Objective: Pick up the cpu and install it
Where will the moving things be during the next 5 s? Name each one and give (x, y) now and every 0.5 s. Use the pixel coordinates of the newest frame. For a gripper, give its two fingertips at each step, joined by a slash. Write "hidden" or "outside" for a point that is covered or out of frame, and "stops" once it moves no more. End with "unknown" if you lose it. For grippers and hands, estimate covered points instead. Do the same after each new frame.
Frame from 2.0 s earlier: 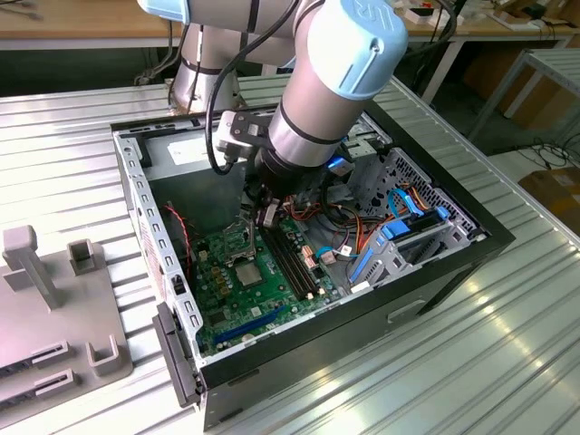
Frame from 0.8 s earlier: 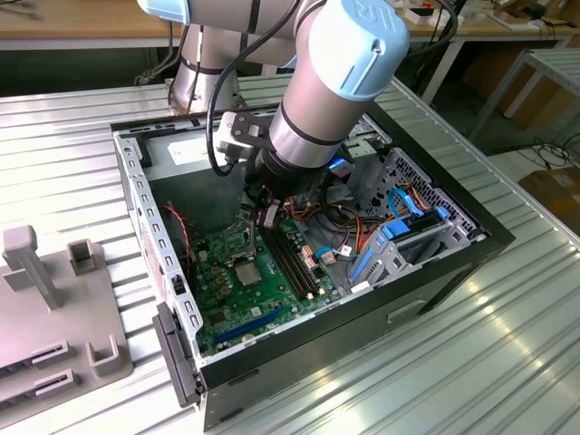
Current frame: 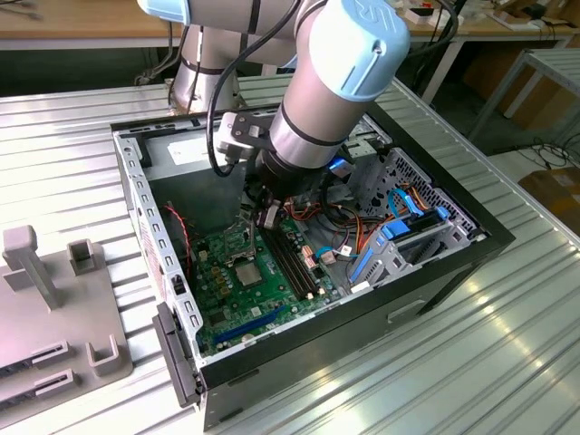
metal CPU socket load plate: (238, 241) (239, 244) (240, 246) (241, 248) (241, 250) (245, 263) (247, 273) stops
gripper: (258, 220)/(258, 220) (260, 223)/(260, 223) (262, 226)/(262, 227) (264, 230)/(264, 230) (265, 230)/(265, 231) stops

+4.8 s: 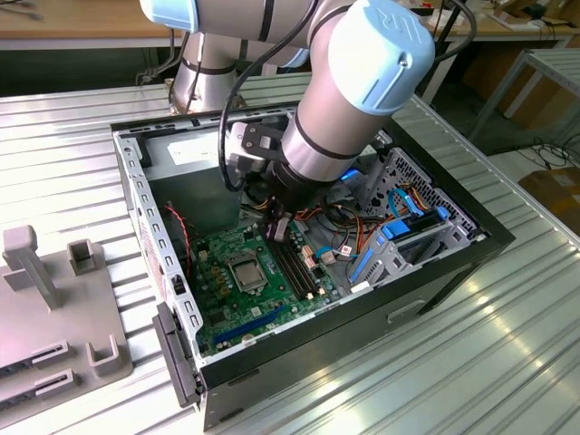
gripper: (265, 229)/(265, 230) (274, 227)/(274, 227) (275, 223)/(275, 224) (270, 216)/(270, 217) (263, 213)/(263, 214) (256, 214)/(256, 215) (253, 216)/(253, 216) (254, 219)/(254, 219) (255, 223)/(255, 223) stops

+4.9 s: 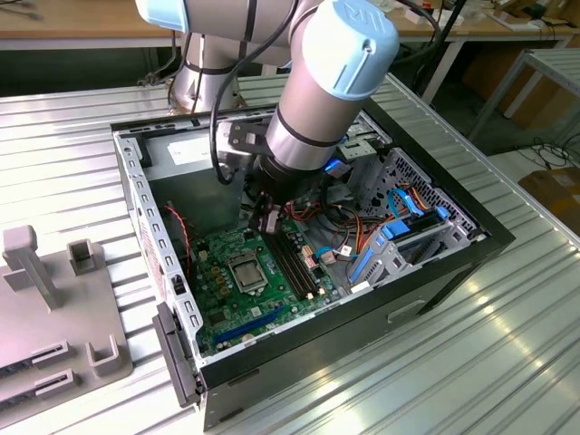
gripper: (256, 227)/(256, 227) (255, 228)/(255, 228) (257, 228)/(257, 228) (259, 231)/(259, 231) (261, 235)/(261, 235) (263, 240)/(263, 240) stops

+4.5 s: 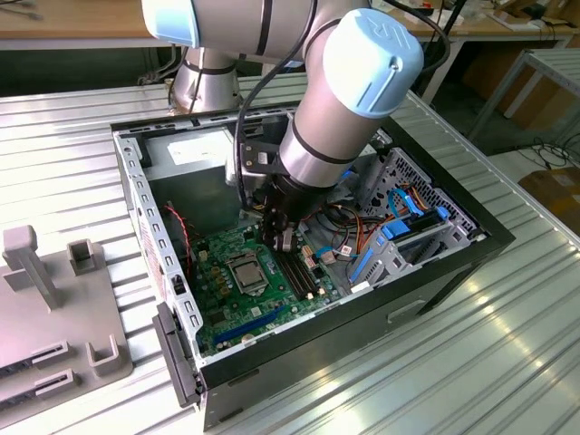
gripper: (264, 242)/(264, 242) (263, 243)/(263, 243) (263, 244)/(263, 244) (262, 244)/(263, 245) (263, 245)/(263, 246) (264, 245)/(264, 246) (264, 248)/(265, 248) (264, 251)/(265, 252) (265, 253)/(265, 254) (266, 258)/(266, 258) (267, 260)/(267, 260)

